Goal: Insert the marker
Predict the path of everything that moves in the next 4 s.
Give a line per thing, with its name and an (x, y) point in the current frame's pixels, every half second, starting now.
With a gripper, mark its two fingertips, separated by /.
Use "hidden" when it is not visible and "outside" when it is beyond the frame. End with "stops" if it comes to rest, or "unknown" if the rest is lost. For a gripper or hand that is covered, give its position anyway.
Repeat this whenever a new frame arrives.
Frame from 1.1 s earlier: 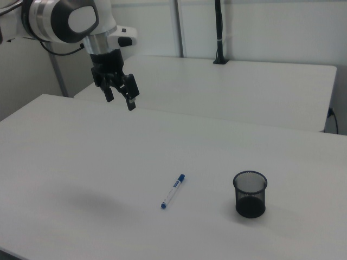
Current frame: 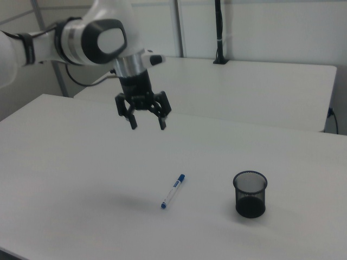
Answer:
blue and white marker: (173, 191) (172, 189) (171, 186) (183, 184) (217, 182) (252, 181) (256, 185) (252, 191) (252, 191)
gripper: (163, 128)/(136, 127) (192, 169)/(170, 165) (188, 182)/(178, 178) (203, 154)/(200, 152) (270, 121)/(266, 118) (277, 151)/(272, 149) (278, 164)/(263, 156) (238, 114)/(218, 103) (146, 106)/(130, 97)

